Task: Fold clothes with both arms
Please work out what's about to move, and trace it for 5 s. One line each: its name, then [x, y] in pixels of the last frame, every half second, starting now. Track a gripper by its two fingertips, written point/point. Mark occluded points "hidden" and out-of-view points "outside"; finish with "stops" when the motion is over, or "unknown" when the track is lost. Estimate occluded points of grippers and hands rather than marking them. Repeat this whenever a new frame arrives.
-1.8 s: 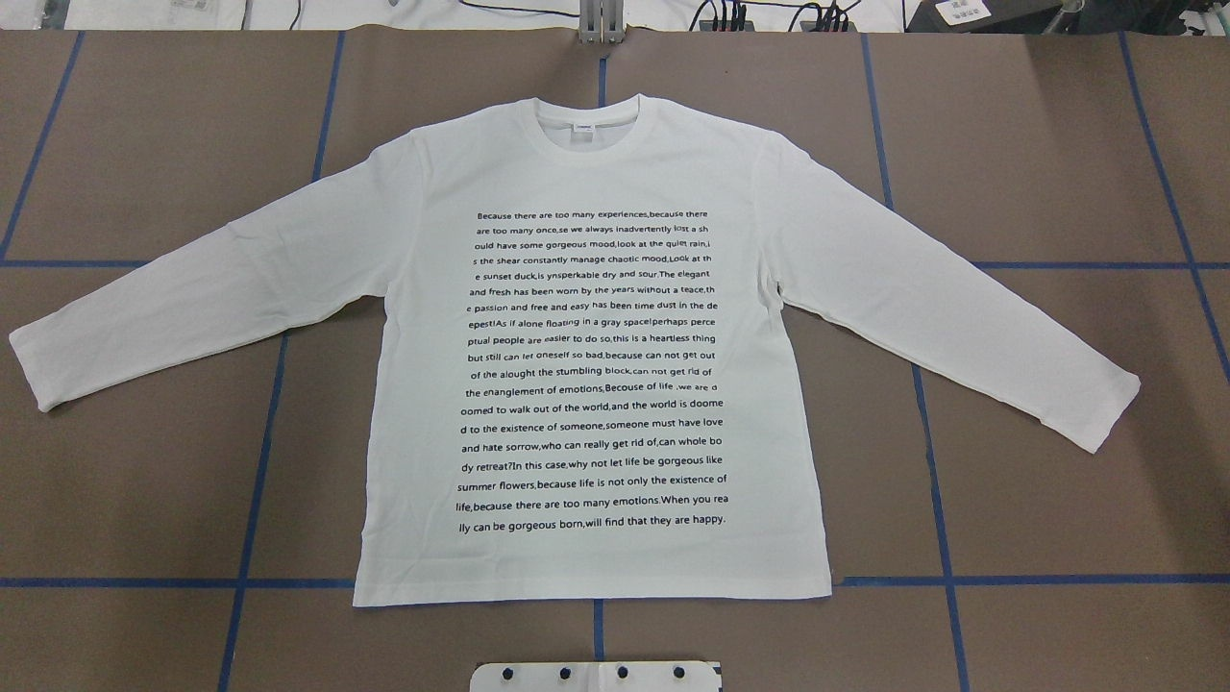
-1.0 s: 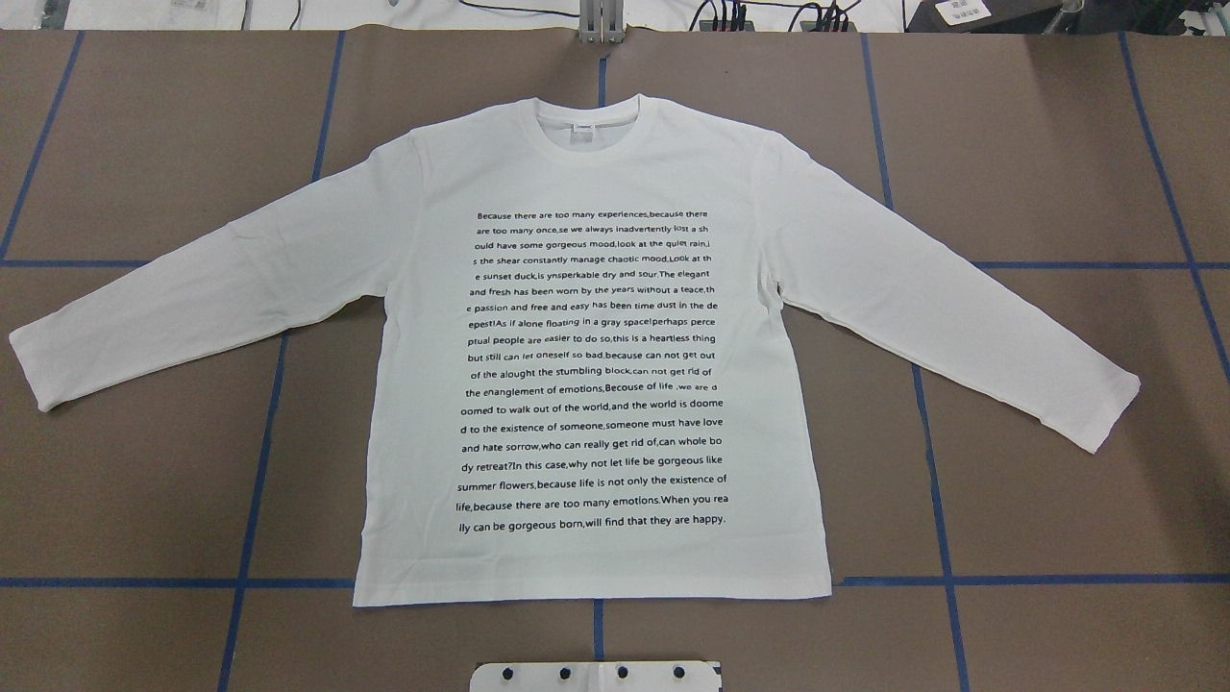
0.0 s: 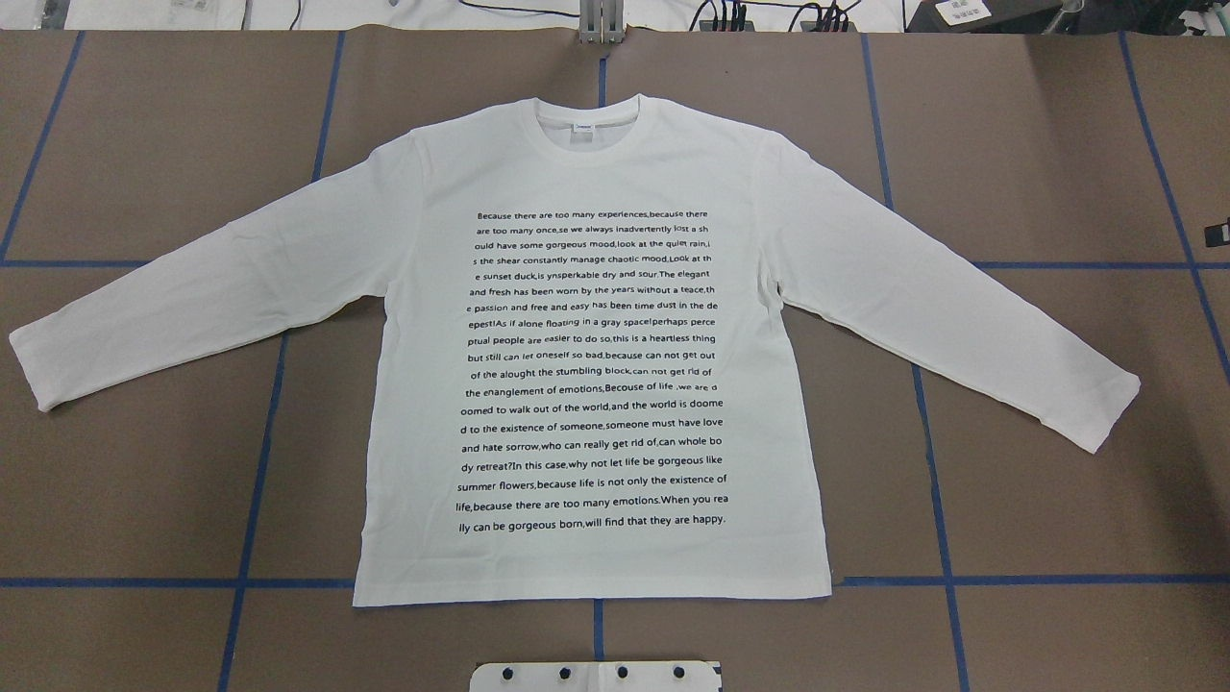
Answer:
white long-sleeve shirt with text: [582, 340] [582, 340] [582, 340] [582, 340] [582, 340] [583, 340] [585, 339] [585, 338] [573, 338] [561, 338] [550, 340]
robot's right gripper: [1203, 242]/outside [1100, 329]/[1167, 330] [1102, 361]/[1159, 360] [1110, 372]/[1156, 371] [1105, 379]/[1141, 378] [1111, 381]/[1126, 380] [1112, 364]/[1114, 364] [1119, 279]/[1121, 279] [1101, 176]/[1103, 176] [966, 108]/[968, 108] [762, 74]/[764, 75]

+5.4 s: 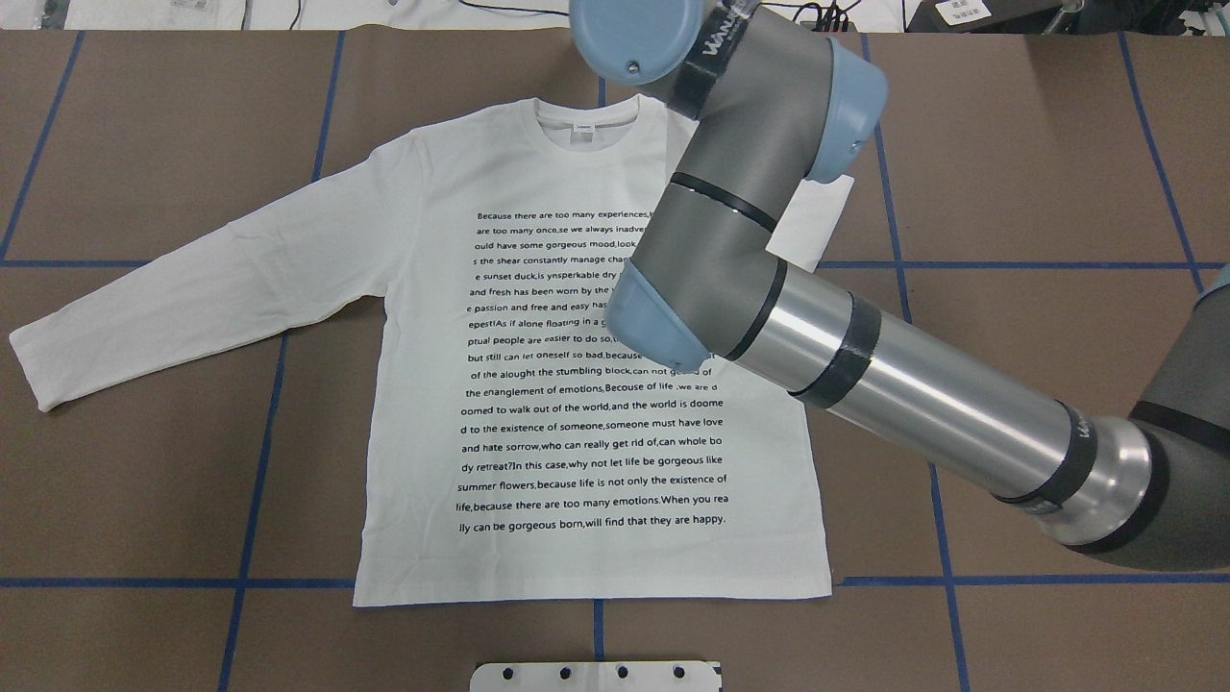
robot's left gripper: outside outside outside outside outside outside outside/[14, 333] [0, 358]/[54, 394] [26, 380]/[73, 414] [42, 385]/[72, 406] [61, 393]/[61, 394]
robot's right gripper: [662, 55]/[664, 55] [558, 90]/[560, 90] [483, 163]/[484, 163] [421, 158]/[467, 167] [448, 118]/[526, 136] [682, 111]/[765, 113] [888, 156]/[972, 146] [914, 165]/[1000, 153] stops

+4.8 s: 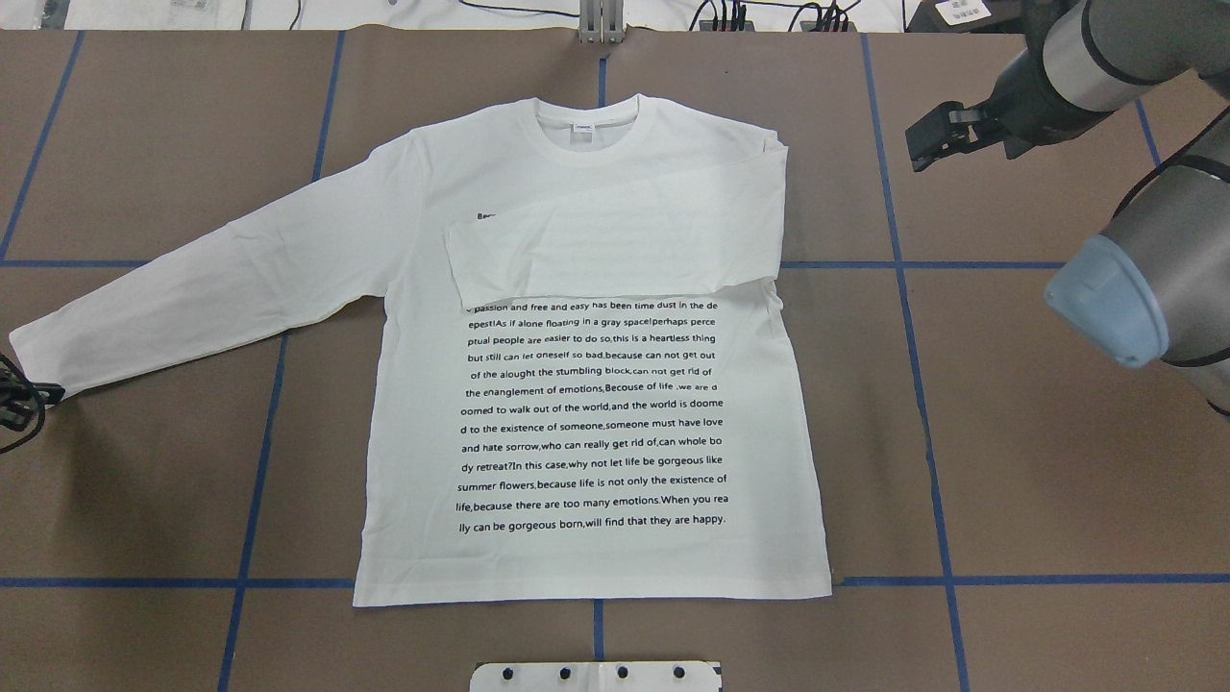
white long-sleeve shirt with text: [538, 350] [542, 350] [548, 347] [559, 344] [570, 347] [575, 350] [582, 355] [589, 359] stops
robot's left gripper: [55, 391]/[66, 399] [72, 384]/[72, 385] [117, 271]/[117, 271] [209, 146]/[209, 147] [330, 74]/[330, 74] [487, 118]/[488, 118] [608, 223]/[609, 223] [678, 282]/[679, 282] [648, 270]/[691, 278] [457, 164]/[521, 196] [255, 67]/[312, 119]
robot's right gripper: [915, 164]/[1000, 152] [914, 165]/[999, 153] [914, 164]/[999, 152] [914, 164]/[999, 152] [915, 164]/[1000, 152] [914, 164]/[999, 152] [914, 163]/[999, 151] [915, 163]/[1000, 152] [902, 166]/[987, 155] [800, 177]/[883, 172] [661, 201]/[739, 202]

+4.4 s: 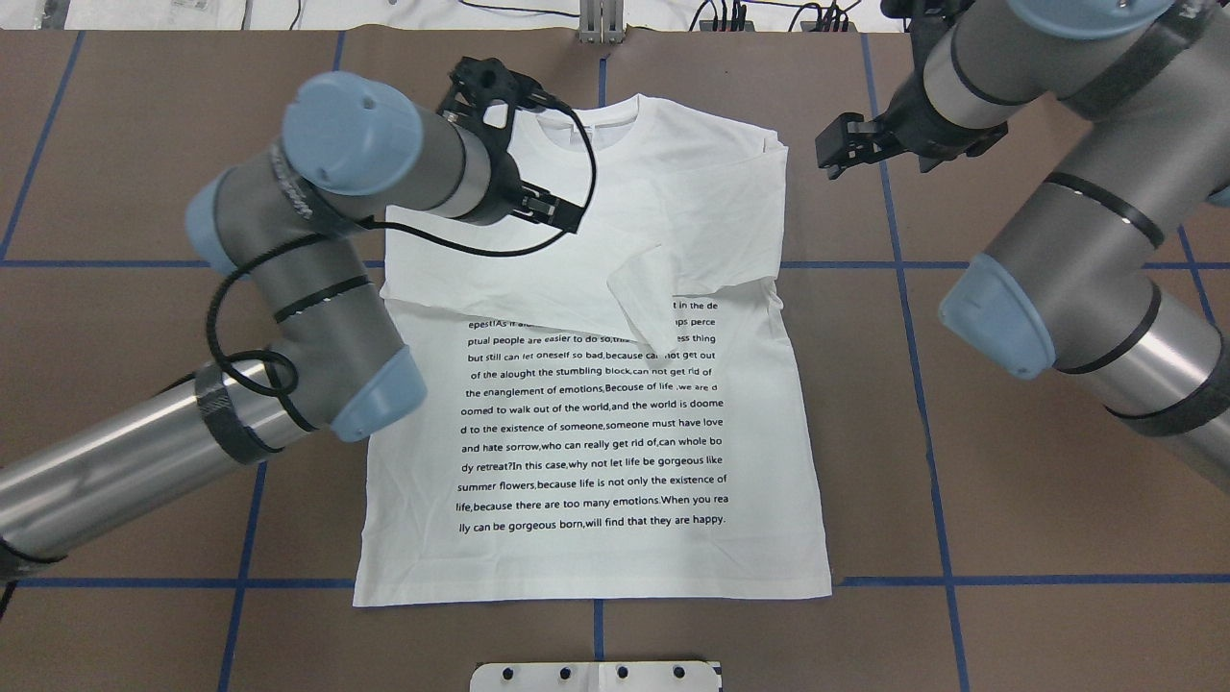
robot's left gripper: [501, 188]/[567, 215] [279, 75]/[337, 125] [224, 60]/[280, 114] [221, 62]/[278, 115] [221, 62]/[278, 116] [221, 62]/[278, 116] [221, 63]/[278, 117] [223, 66]/[281, 117] [225, 113]/[291, 151] [263, 282]/[336, 298] [327, 465]/[403, 467]
robot's right gripper: [826, 173]/[909, 167] [685, 195]/[764, 195] [601, 224]/[672, 227] [595, 243]/[661, 244] [610, 258]/[673, 256] [637, 265]/[698, 257] [701, 259]/[761, 235] [751, 229]/[814, 199] [763, 254]/[841, 233] [789, 348]/[877, 348] [778, 451]/[866, 455]

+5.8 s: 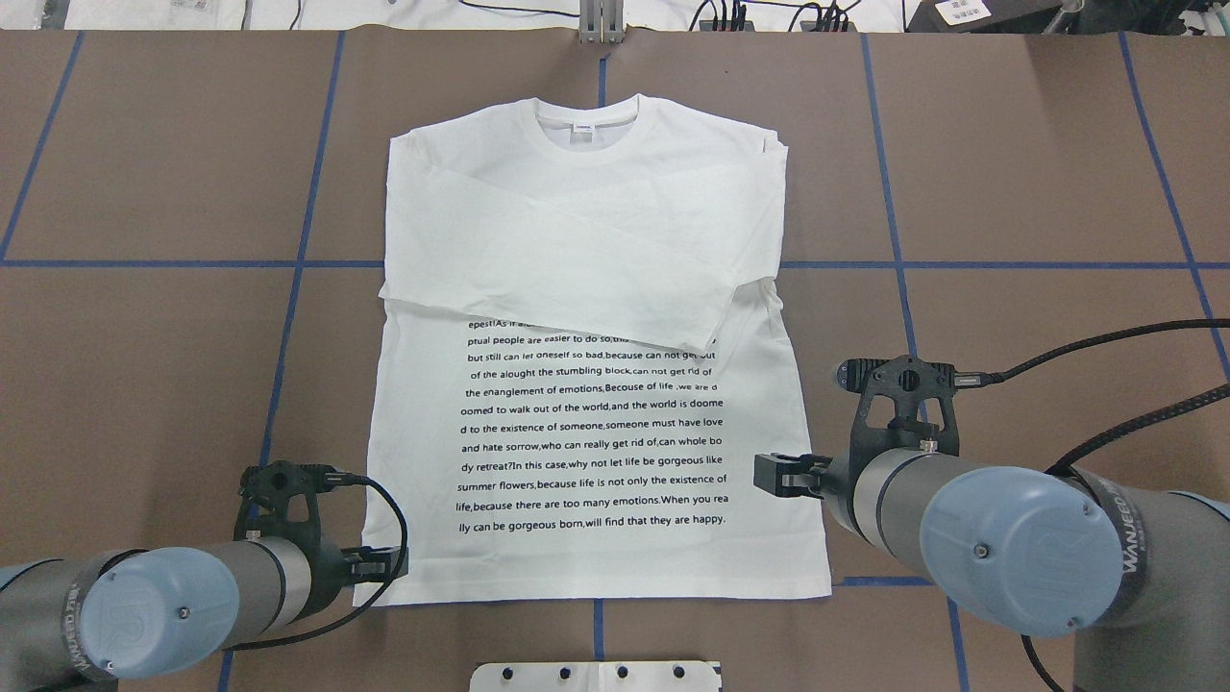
robot's left gripper: [333, 557]/[402, 556] [347, 580]/[391, 581] [352, 591]/[390, 592] [375, 591]/[376, 591] [388, 587]/[388, 587] [397, 588]/[397, 588] stops
robot's right gripper: [775, 465]/[863, 469] [775, 465]/[863, 469] [775, 465]/[863, 469] [775, 466]/[863, 470] [784, 490]/[870, 494] [815, 531]/[890, 534] [808, 553]/[854, 554] [801, 559]/[846, 558] [800, 565]/[842, 564] [802, 570]/[840, 569] [804, 574]/[837, 573]

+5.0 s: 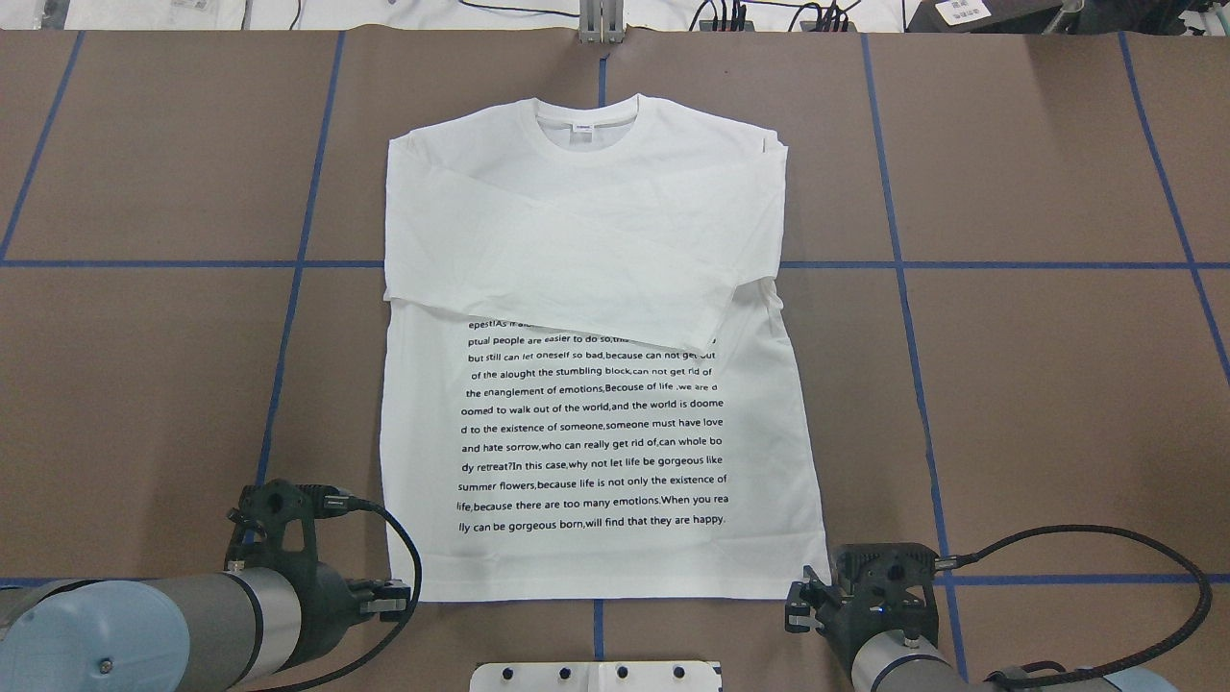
white long-sleeve shirt with text: [596, 361] [596, 361] [596, 361] [597, 365] [601, 374] [606, 425] [604, 379] [599, 309] [595, 298] stops
robot's left gripper: [399, 588]/[399, 588] [399, 588]/[400, 588] [399, 589]/[399, 589] [399, 589]/[400, 589] [400, 592]/[401, 592] [349, 634]/[350, 634] [368, 432]/[369, 432] [343, 251]/[344, 251] [367, 177]/[368, 177] [393, 171]/[394, 171] [405, 209]/[407, 209]
robot's right gripper: [804, 574]/[837, 573] [805, 576]/[835, 575] [805, 578]/[832, 577] [810, 578]/[812, 578] [823, 577]/[825, 577] [900, 573]/[902, 573] [905, 440]/[908, 440] [875, 298]/[877, 298] [815, 207]/[817, 207] [779, 196]/[781, 196] [779, 204]/[782, 205]

